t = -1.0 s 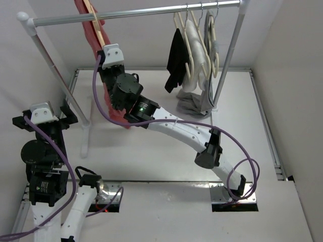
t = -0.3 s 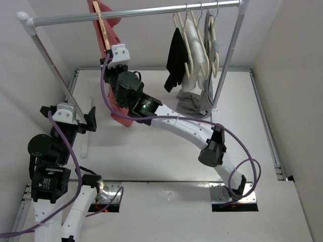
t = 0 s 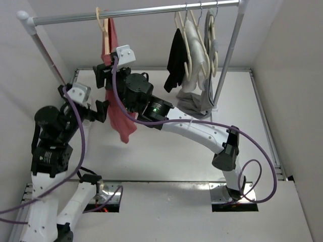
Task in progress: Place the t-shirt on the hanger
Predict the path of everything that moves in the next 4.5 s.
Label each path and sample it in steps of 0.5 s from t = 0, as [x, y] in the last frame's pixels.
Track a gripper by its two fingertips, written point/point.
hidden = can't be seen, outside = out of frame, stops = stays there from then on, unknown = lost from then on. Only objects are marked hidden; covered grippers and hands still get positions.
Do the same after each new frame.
red t-shirt: [117, 83] [110, 75] [108, 73] [102, 74] [96, 80] [100, 84] [95, 81] stops
beige wooden hanger: [105, 36] [97, 38] [90, 34] [80, 36] [74, 38] stops
robot's left gripper: [87, 89]/[109, 99] [100, 84]/[119, 100] [81, 94]/[105, 111] [81, 94]/[105, 110] [81, 96]/[105, 111] [95, 112]/[113, 131] [105, 139]/[114, 156] [106, 141]/[114, 157] [106, 139]/[115, 155] [107, 139]/[116, 155]
robot's right gripper: [96, 65]/[110, 61] [103, 64]/[106, 63] [91, 63]/[93, 63] [81, 66]/[83, 66] [76, 83]/[91, 77] [91, 85]/[111, 72] [144, 129]/[161, 118] [169, 155]/[185, 149] [177, 149]/[194, 148] [175, 147]/[193, 146]

